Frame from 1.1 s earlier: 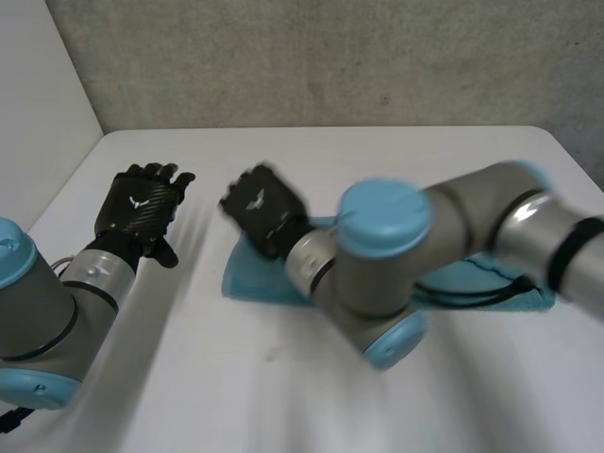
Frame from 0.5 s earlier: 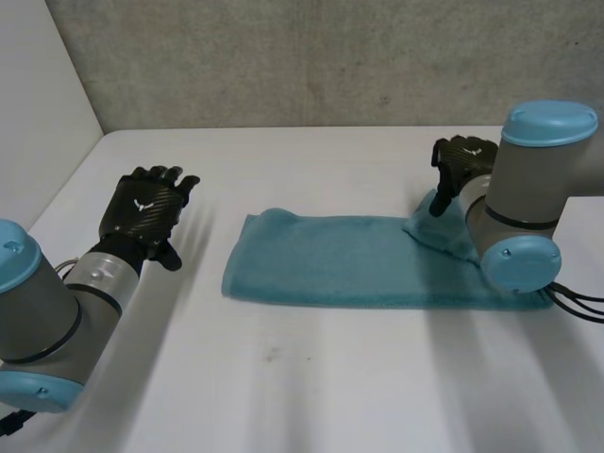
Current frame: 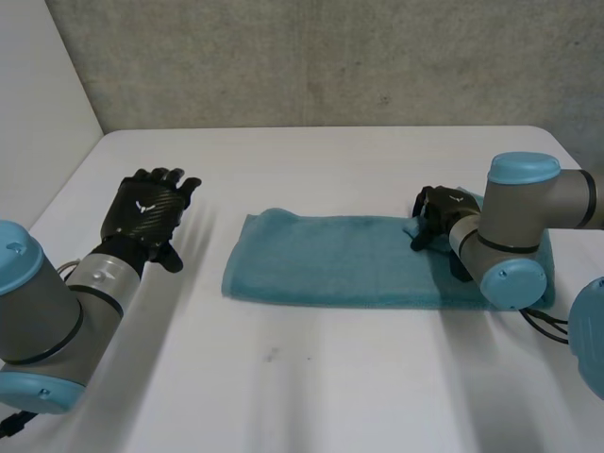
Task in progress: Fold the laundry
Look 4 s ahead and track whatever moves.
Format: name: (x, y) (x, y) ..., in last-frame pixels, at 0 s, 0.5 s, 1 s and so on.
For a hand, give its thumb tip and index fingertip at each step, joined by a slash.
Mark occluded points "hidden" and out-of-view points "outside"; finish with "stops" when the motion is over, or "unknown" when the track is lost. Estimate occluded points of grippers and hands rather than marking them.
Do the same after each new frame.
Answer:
teal towel: (393, 259) (393, 259) (352, 259) (317, 257) (310, 252) (303, 247) (299, 246) (301, 254) (303, 261)
left black robot hand: (177, 268)/(199, 181) (177, 268)/(199, 181) (176, 265)/(198, 178) (177, 261)/(197, 173) (183, 255)/(203, 165) (189, 249)/(209, 158) (197, 235)/(216, 142) (208, 210)/(224, 113) (220, 184)/(233, 85)
right black robot hand: (416, 247)/(416, 214) (426, 228)/(422, 208) (364, 237)/(351, 183) (310, 245)/(289, 169) (290, 253)/(267, 196) (269, 261)/(245, 223) (280, 250)/(258, 212) (339, 208)/(324, 144) (398, 167)/(391, 76)

